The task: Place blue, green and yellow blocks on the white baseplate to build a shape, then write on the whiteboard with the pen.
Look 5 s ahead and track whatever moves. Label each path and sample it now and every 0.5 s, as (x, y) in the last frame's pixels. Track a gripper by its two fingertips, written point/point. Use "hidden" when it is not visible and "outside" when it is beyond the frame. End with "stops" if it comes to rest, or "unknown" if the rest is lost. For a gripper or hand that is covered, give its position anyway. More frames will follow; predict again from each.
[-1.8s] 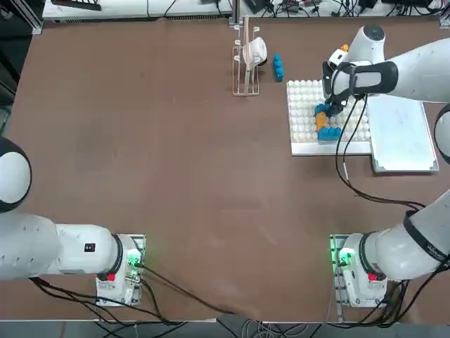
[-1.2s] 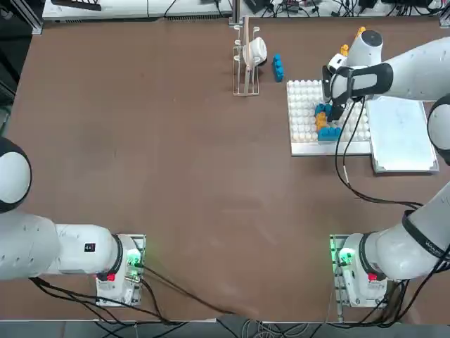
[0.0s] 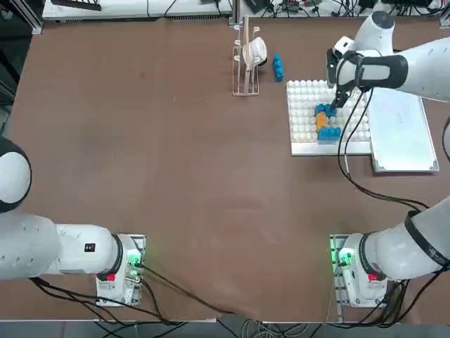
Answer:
right gripper: (333, 107)/(331, 92) (339, 96)/(337, 81) (343, 84)/(341, 70) (341, 78)/(341, 65) (339, 73)/(337, 64) (339, 72)/(337, 65) (340, 73)/(335, 66) (340, 73)/(336, 66) (340, 69)/(337, 65) (340, 63)/(337, 60) (340, 65)/(337, 62)

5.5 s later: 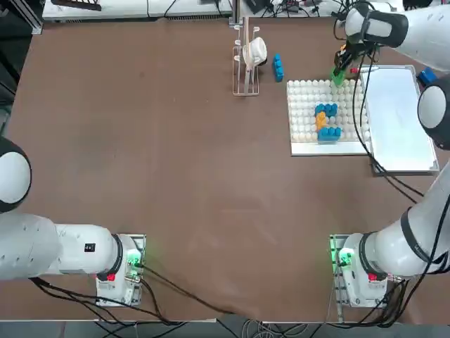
green block: (338, 77) (335, 82) (333, 88) (333, 95) stops
right gripper: (340, 75)/(335, 73) (338, 79)/(332, 78) (337, 85)/(330, 84) (338, 92)/(331, 91) (338, 95)/(331, 93) (337, 95)/(330, 94) (337, 95)/(330, 94) stops

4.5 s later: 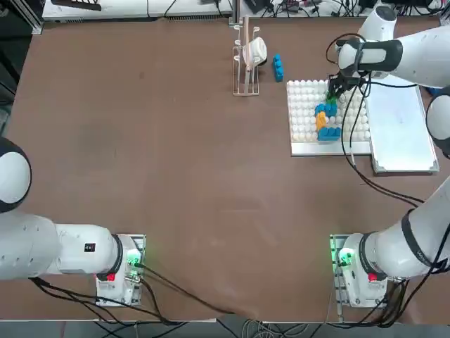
right gripper: (335, 98)/(328, 96) (335, 98)/(328, 96) (337, 99)/(326, 98) (339, 100)/(324, 100) (340, 96)/(324, 96) (343, 79)/(326, 79) (333, 66)/(316, 65) (314, 59)/(297, 57) (303, 59)/(286, 56) (294, 60)/(277, 57) (288, 61)/(272, 58)

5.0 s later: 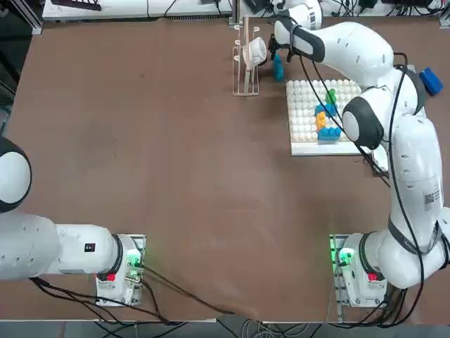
blue block: (278, 68) (278, 68) (278, 68) (278, 68) (278, 68) (280, 66) (285, 58) (290, 50) (300, 55) (311, 63) (322, 71)
right gripper: (288, 61)/(272, 58) (287, 63)/(271, 61) (287, 63)/(271, 61) (285, 64)/(271, 63) (284, 65)/(273, 65) (284, 64)/(275, 64) (289, 56)/(280, 56) (293, 48)/(285, 48) (301, 54)/(296, 51) (310, 64)/(308, 59) (319, 73)/(321, 66)

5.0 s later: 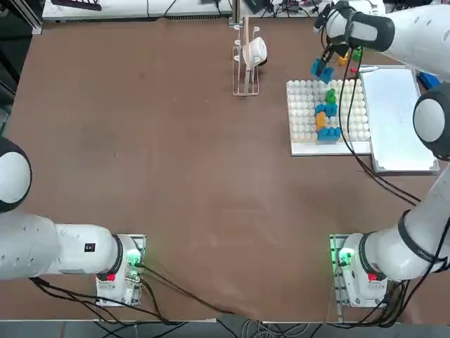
blue block: (322, 71) (323, 74) (323, 77) (324, 82) (323, 84) stops
right gripper: (319, 73)/(321, 66) (323, 78)/(323, 70) (324, 82)/(324, 74) (326, 87)/(326, 79) (326, 89)/(325, 81) (325, 91)/(324, 82) stops

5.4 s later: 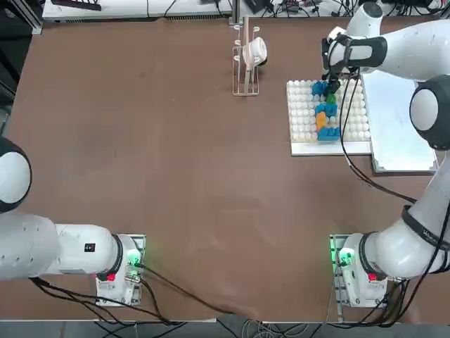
right gripper: (327, 96)/(324, 81) (328, 89)/(325, 75) (335, 80)/(334, 66) (343, 71)/(343, 58) (352, 68)/(352, 56) (362, 71)/(363, 58) (373, 75)/(373, 61) (371, 77)/(371, 64) (369, 79)/(369, 66) (366, 80)/(367, 66) (364, 81)/(365, 67)

